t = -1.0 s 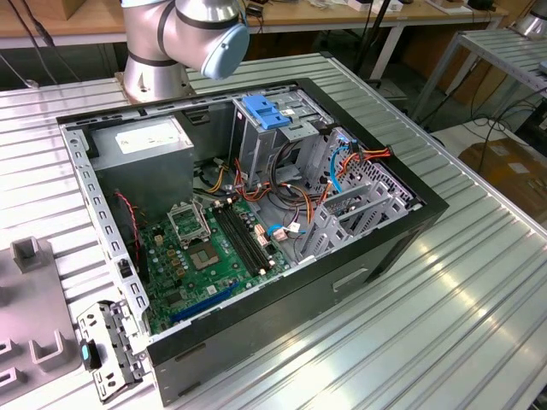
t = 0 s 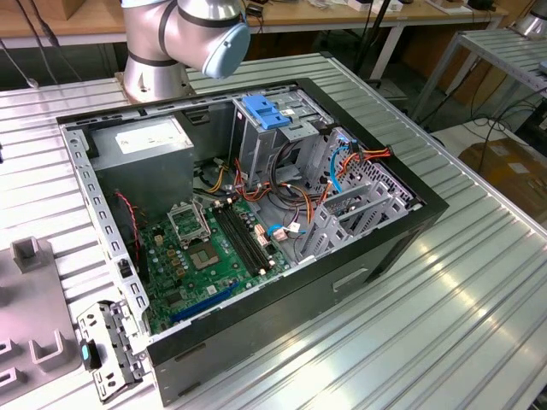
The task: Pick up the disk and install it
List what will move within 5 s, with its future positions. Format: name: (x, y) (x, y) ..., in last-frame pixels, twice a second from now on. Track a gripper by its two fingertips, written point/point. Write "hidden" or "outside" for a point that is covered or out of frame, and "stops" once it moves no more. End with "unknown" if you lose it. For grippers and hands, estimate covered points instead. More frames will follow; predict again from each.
hard disk in blue caddy: hidden (0, 96) (0, 92) (0, 87) (10, 86) (23, 85) (39, 83) (52, 82) (61, 82) (70, 83) (78, 83)
gripper: outside outside outside outside outside outside outside outside/(4, 65) (22, 47)/(27, 63) (35, 46)/(41, 61) (43, 48)/(49, 64)

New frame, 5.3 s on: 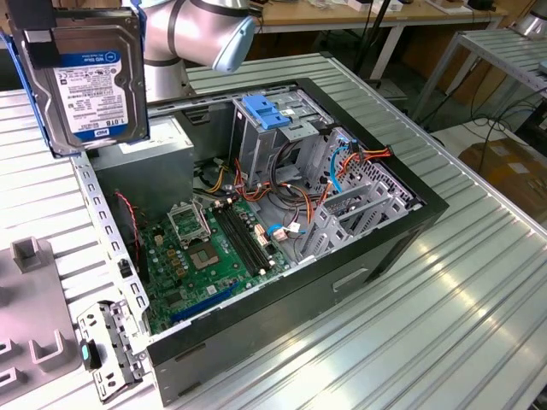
hard disk in blue caddy: (84, 83) (93, 92) (114, 92) (140, 88) (156, 86) (169, 86) (173, 90) (185, 92) (200, 91) (216, 90) (231, 89)
gripper: (44, 52)/(50, 67) (49, 62)/(55, 79) (73, 63)/(80, 79) (113, 59)/(121, 74) (128, 57)/(137, 72) (138, 56)/(147, 71) (142, 60)/(152, 75) (153, 65)/(162, 80) (170, 64)/(180, 78) (185, 62)/(196, 77) (204, 61)/(215, 74)

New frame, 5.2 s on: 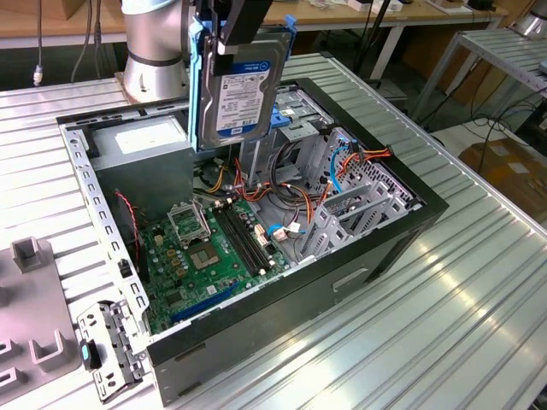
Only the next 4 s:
hard disk in blue caddy: (238, 89) (239, 89) (240, 89) (242, 89) (245, 92) (248, 96) (251, 100) (255, 103) (261, 111)
gripper: (213, 60)/(224, 73) (215, 59)/(226, 73) (215, 59)/(226, 73) (215, 59)/(226, 73) (216, 60)/(227, 73) (220, 65)/(232, 79) (225, 70)/(236, 84) (230, 75)/(242, 90) (236, 83)/(248, 98)

